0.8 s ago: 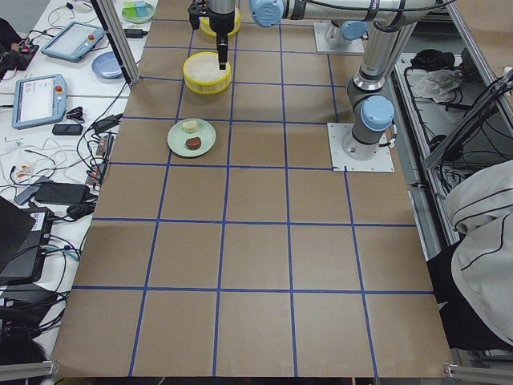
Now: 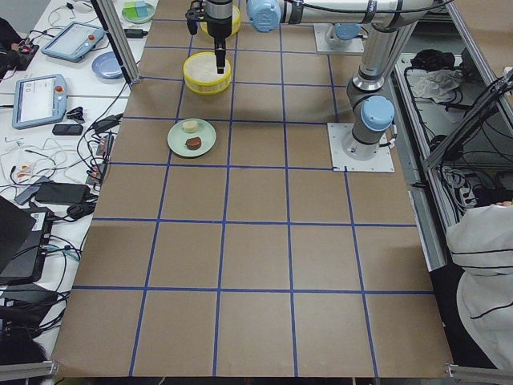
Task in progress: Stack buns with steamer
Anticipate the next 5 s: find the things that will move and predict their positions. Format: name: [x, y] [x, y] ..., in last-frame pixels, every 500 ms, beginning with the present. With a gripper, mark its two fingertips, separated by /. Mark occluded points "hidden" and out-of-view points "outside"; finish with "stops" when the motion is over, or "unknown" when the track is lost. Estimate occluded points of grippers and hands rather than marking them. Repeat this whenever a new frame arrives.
pale yellow bun: [190, 126] [190, 126] [190, 126] [189, 125] [188, 124] [189, 118] [194, 96] [199, 75] [200, 71] [200, 71] hidden
yellow steamer tier: [220, 20] [220, 20] [220, 20] [219, 19] [218, 17] [217, 15] [214, 13] [212, 12] [212, 17] [212, 24] [208, 40]
left gripper: [220, 74]/[220, 68] [207, 95]/[208, 89] [194, 117]/[195, 111] [188, 127]/[188, 121] [188, 126]/[188, 121] [189, 120]/[190, 115] [194, 100]/[194, 94] [199, 79]/[199, 74] [197, 79]/[197, 73] [193, 85]/[194, 78] [187, 114]/[188, 108]
right gripper: outside outside outside [218, 6]/[218, 2] [217, 4]/[217, 1] [217, 3]/[217, 0] outside outside outside [213, 15]/[213, 11] [213, 29]/[213, 25]

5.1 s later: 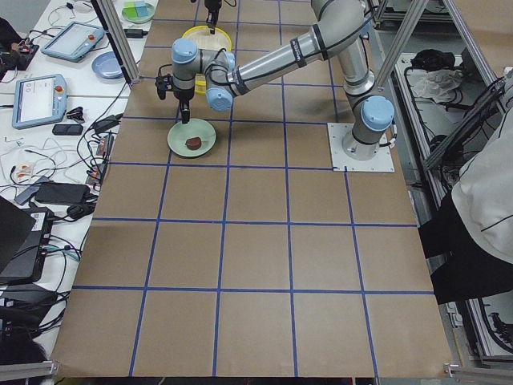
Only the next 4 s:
brown bun: [193, 144] [193, 144] [193, 144] [188, 121] [182, 93] [192, 68] [197, 54] stops
yellow steamer tier: [207, 44] [204, 54] [206, 60] stops
left gripper: [185, 124]/[186, 117] [190, 144]/[191, 137] [194, 149]/[193, 141] [190, 126]/[187, 119] [186, 98]/[181, 92] [196, 72]/[189, 67] [201, 60]/[195, 55] [199, 65]/[198, 59] [199, 79]/[199, 73]
right gripper: [212, 34]/[212, 30] [210, 42]/[210, 38] [211, 47]/[211, 43] [210, 44]/[210, 40] [209, 41]/[209, 36] outside outside outside outside

